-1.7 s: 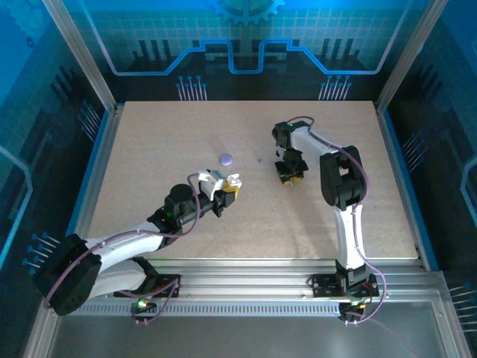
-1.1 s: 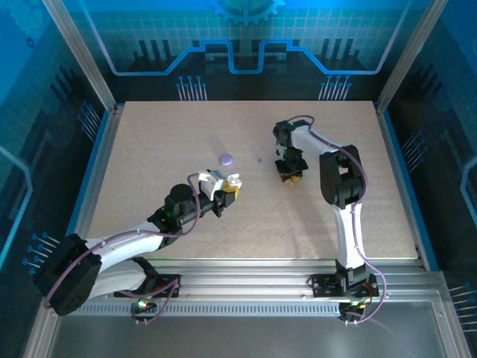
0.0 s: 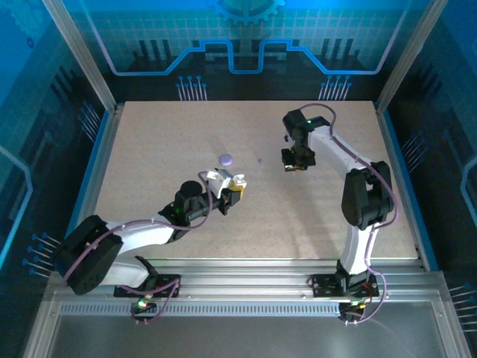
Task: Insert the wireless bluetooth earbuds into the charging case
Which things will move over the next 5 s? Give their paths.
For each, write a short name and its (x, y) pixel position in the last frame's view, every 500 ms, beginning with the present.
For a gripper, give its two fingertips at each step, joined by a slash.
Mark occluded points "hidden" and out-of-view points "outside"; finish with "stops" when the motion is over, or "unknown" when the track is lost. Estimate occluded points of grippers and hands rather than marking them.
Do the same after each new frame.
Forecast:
white charging case: (239, 181) (249, 178) (257, 177) (261, 176) stops
robot's left gripper: (239, 184)/(243, 188) (250, 181)/(253, 185) (258, 179)/(261, 182) (262, 179)/(265, 182) stops
robot's right gripper: (290, 171)/(294, 170) (287, 166)/(292, 166) (281, 165)/(285, 165) (276, 165)/(281, 166) (271, 169)/(275, 170) (270, 168)/(274, 170) (269, 167)/(273, 168) (268, 165)/(272, 167) (268, 165)/(272, 167) (267, 168)/(272, 170) (266, 170)/(271, 172)

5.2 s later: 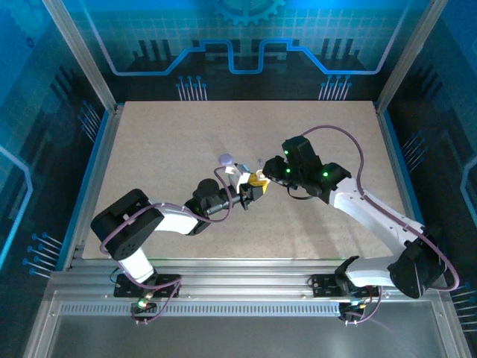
white charging case: (262, 176) (263, 179) (264, 180) (265, 182) (266, 183) stops
robot's left gripper: (263, 178)/(266, 182) (264, 181)/(267, 185) (265, 183)/(268, 187) (265, 183)/(268, 188) (266, 185)/(269, 189) stops
robot's right gripper: (266, 170)/(271, 172) (267, 173)/(271, 175) (268, 175)/(272, 177) (268, 176)/(272, 178) (269, 178)/(273, 180) (271, 179)/(275, 181) stops

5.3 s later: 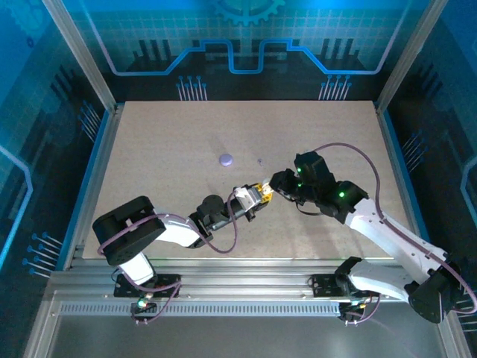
white earbud: hidden hidden hidden hidden (274, 180) (275, 184) (275, 187) (273, 188) (271, 188) stops

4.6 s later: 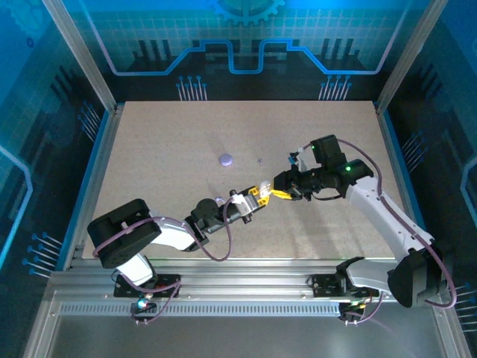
white charging case: (265, 189) (265, 189) (265, 189) (265, 189) (265, 189) (265, 189) (262, 187) (260, 188) (261, 194) (262, 197) (262, 198)
white earbud: (269, 191) (268, 191) (267, 190) (267, 190) (267, 190) (266, 191) (264, 189) (262, 190) (262, 197) stops
robot's left gripper: (265, 190)/(268, 196) (265, 191)/(268, 196) (265, 191)/(268, 196) (265, 191)/(268, 196) (265, 191)/(268, 196) (265, 190)/(268, 195) (263, 189)/(266, 194) (259, 188)/(262, 194) (261, 199)/(264, 205) stops
robot's right gripper: (270, 190)/(273, 192) (270, 190)/(273, 192) (269, 189)/(272, 192) (268, 189)/(272, 193) (270, 186)/(275, 190) (269, 187)/(274, 191) (269, 185)/(275, 188) (277, 181)/(283, 176) (276, 201)/(278, 180) (272, 205)/(270, 186) (267, 208)/(264, 190)

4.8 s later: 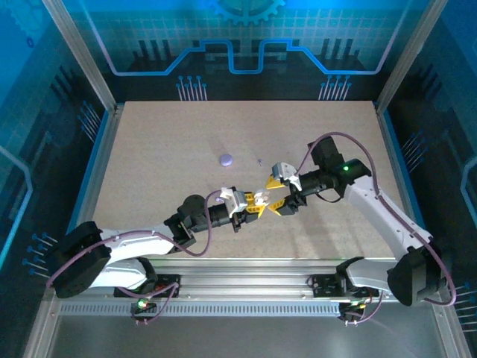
white charging case: (262, 198) (262, 199) (262, 200) (262, 201) (262, 200) (262, 199) (264, 199) (271, 198) (287, 187) (298, 178) (307, 181)
robot's left gripper: (262, 200)/(264, 206) (262, 200)/(264, 206) (262, 200)/(264, 206) (262, 200)/(264, 206) (263, 199)/(265, 205) (262, 199)/(264, 205) (260, 193)/(266, 208) (254, 192)/(263, 210) (243, 192)/(253, 208) stops
robot's right gripper: (269, 207)/(267, 188) (267, 209)/(263, 193) (271, 208)/(268, 194) (272, 205)/(270, 191) (268, 205)/(266, 192) (266, 201)/(265, 196) (268, 202)/(267, 198) (276, 198)/(275, 195) (290, 187)/(290, 184) (301, 179)/(302, 177) (310, 182)/(312, 181)

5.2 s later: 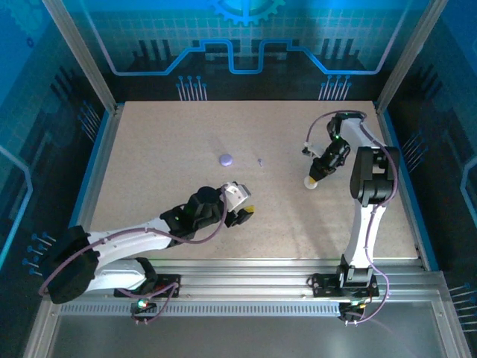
robot's left gripper: (241, 191)/(252, 206) (243, 191)/(254, 206) (247, 189)/(257, 203) (247, 188)/(257, 202) (240, 179)/(252, 193) (224, 168)/(239, 178) (207, 157)/(224, 161) (214, 163)/(231, 163) (213, 164)/(229, 162) (216, 166)/(231, 162) (217, 166)/(232, 161)
robot's right gripper: (312, 182)/(314, 181) (314, 184)/(316, 182) (315, 183)/(320, 180) (314, 179)/(321, 176) (315, 168)/(323, 164) (293, 166)/(302, 161) (279, 175)/(291, 172) (277, 171)/(290, 172) (278, 176)/(292, 177) (276, 179)/(290, 180) (277, 180)/(291, 181)

